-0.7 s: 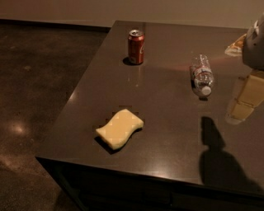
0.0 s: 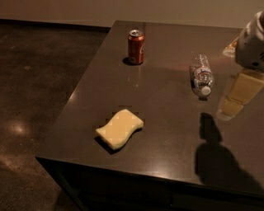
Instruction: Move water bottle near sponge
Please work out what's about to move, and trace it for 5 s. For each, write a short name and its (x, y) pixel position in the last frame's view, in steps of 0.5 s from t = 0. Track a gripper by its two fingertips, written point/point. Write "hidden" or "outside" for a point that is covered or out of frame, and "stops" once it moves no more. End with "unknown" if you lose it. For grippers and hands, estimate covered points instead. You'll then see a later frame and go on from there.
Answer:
clear plastic water bottle: (202, 75) (202, 75) (202, 75) (202, 75) (202, 75) (200, 76) (198, 76) (196, 76) (195, 74) (189, 75) (178, 82)
robot gripper: (223, 117)/(225, 53) (202, 102)/(220, 52) (181, 88)/(214, 51) (181, 80)/(227, 57) (184, 77)/(235, 63) (185, 78)/(225, 68) (186, 79)/(215, 73) (187, 80)/(208, 75) (188, 79)/(205, 73) (185, 81)/(200, 73) (175, 89)/(187, 79)

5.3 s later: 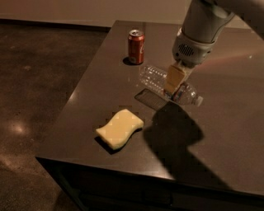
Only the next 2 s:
clear plastic water bottle: (170, 86) (164, 97) (160, 105) (157, 109) (154, 113)
robot gripper: (168, 94)/(178, 83) (163, 105)/(171, 93) (160, 114)/(168, 101) (156, 119)/(168, 102) (152, 124)/(167, 103)

